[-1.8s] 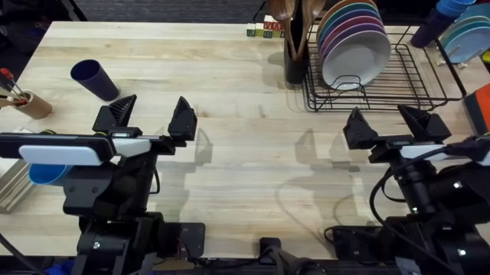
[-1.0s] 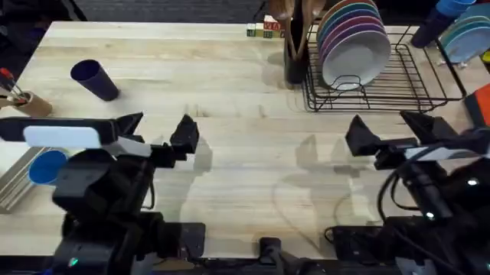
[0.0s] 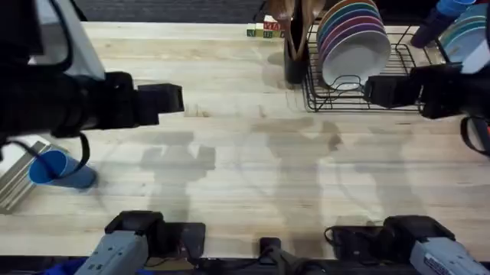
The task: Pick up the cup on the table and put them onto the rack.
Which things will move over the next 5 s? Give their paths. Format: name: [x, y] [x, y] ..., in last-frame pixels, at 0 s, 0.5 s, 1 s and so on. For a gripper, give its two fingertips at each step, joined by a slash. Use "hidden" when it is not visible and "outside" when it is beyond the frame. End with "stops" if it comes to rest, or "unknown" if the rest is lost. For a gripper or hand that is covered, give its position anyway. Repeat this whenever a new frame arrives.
left gripper: [149, 87]/[182, 98] [136, 90]/[172, 100] [122, 93]/[162, 102] [90, 105]/[130, 110] [48, 119]/[85, 118] [31, 119]/[67, 117] [28, 128]/[66, 123] [21, 142]/[60, 129] [46, 150]/[83, 136] [51, 153]/[88, 137] [56, 156]/[93, 138]

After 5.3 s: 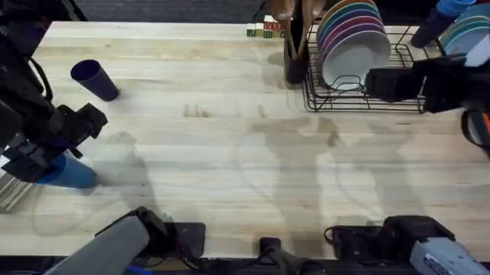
blue plastic cup: [62, 170] [63, 167] [68, 168] [75, 114] [133, 68] [211, 54] [277, 59] [317, 66] [328, 72] hidden hidden
left gripper: [59, 157]/[96, 138] [69, 154]/[80, 149] [72, 155]/[78, 153] [78, 100]/[83, 97] [137, 55]/[142, 54] [219, 45]/[224, 45] [286, 54]/[292, 54] [326, 64]/[332, 66] [336, 72]/[341, 73] [335, 77]/[340, 78] [333, 81]/[338, 83]
right gripper: [366, 82]/[407, 71] [366, 82]/[407, 71] [367, 82]/[407, 71] [373, 78]/[413, 66] [374, 76]/[414, 65] [374, 76]/[414, 65] [374, 76]/[414, 65] [374, 76]/[414, 65] [374, 76]/[414, 65] [382, 78]/[427, 67] [393, 80]/[448, 72]

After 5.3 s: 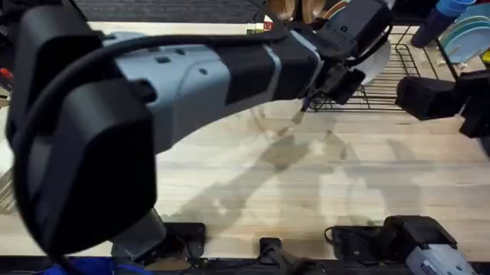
left gripper: [332, 84]/[338, 86] [330, 85]/[341, 88] [328, 86]/[345, 91] [323, 80]/[353, 88] [323, 70]/[360, 82] [329, 51]/[369, 66] [281, 23]/[324, 36] outside [60, 2]/[114, 11] [40, 23]/[93, 19] [55, 54]/[106, 40]

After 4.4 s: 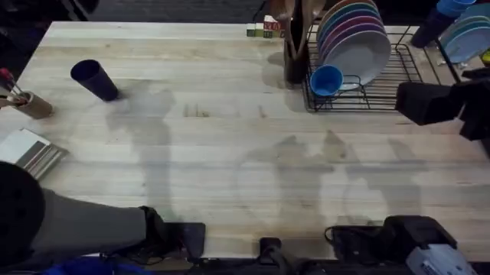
dark purple plastic cup: [95, 79] [95, 79] [95, 79] [95, 79] [96, 79] [96, 79] [98, 80] [103, 80] [111, 60] [139, 44] [170, 32]
left gripper: [37, 15]/[90, 14] [53, 54]/[104, 40] [66, 53]/[112, 40] [82, 66]/[127, 60] [87, 70]/[127, 65] [92, 74]/[126, 71] [102, 75]/[119, 74] [110, 74]/[116, 74] [121, 55]/[126, 54] [149, 39]/[155, 38] [182, 27]/[188, 27]
right gripper: [400, 85]/[462, 73] [403, 78]/[466, 66] [403, 78]/[466, 66] [403, 78]/[466, 66] [403, 78]/[466, 66] [403, 78]/[466, 66] [403, 78]/[466, 66] [408, 69]/[476, 53] [412, 65]/[484, 43] stops

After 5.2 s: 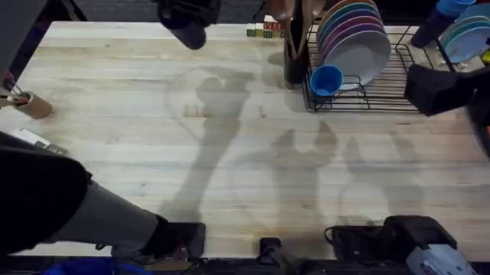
dark purple plastic cup: [183, 27] [186, 31] [220, 37] [287, 45] [326, 64] [334, 70] [332, 69] [331, 71] [330, 72] [329, 75] [327, 79]
left gripper: [195, 22]/[201, 22] [200, 27]/[205, 27] [233, 35]/[238, 36] [298, 44]/[303, 46] [337, 66]/[342, 68] [344, 73]/[349, 75] [342, 71]/[347, 73] [340, 74]/[346, 76] [340, 74]/[346, 77] [339, 77]/[345, 79] [337, 81]/[342, 83]

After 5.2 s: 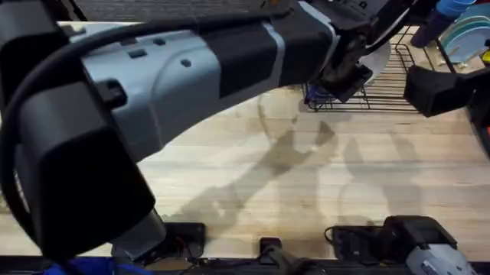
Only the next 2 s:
left gripper: [336, 82]/[341, 85] [325, 80]/[354, 91] [325, 76]/[357, 90] [316, 68]/[352, 85] [275, 47]/[313, 66]

